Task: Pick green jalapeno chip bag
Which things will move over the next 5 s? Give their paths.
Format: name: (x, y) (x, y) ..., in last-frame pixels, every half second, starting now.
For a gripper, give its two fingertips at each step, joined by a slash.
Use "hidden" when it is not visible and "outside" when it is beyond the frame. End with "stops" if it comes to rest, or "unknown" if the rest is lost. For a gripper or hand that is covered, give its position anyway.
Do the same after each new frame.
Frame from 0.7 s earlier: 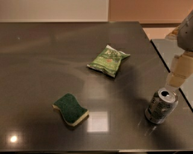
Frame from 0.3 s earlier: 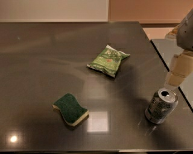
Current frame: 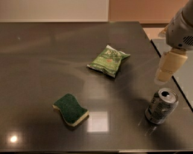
green jalapeno chip bag: (108, 61) (108, 61) (108, 61) (108, 61) (108, 61) (108, 61) (108, 61) (108, 60) (108, 59) (107, 56) (105, 48)
robot gripper: (159, 83)/(160, 35) (138, 77)/(145, 35) (123, 74)/(134, 37) (112, 73)/(125, 39) (104, 74)/(118, 42) (102, 75)/(116, 44) (103, 73)/(114, 48) (105, 70)/(112, 54) (106, 66)/(111, 57) (106, 61)/(109, 57) (105, 53)/(107, 49)

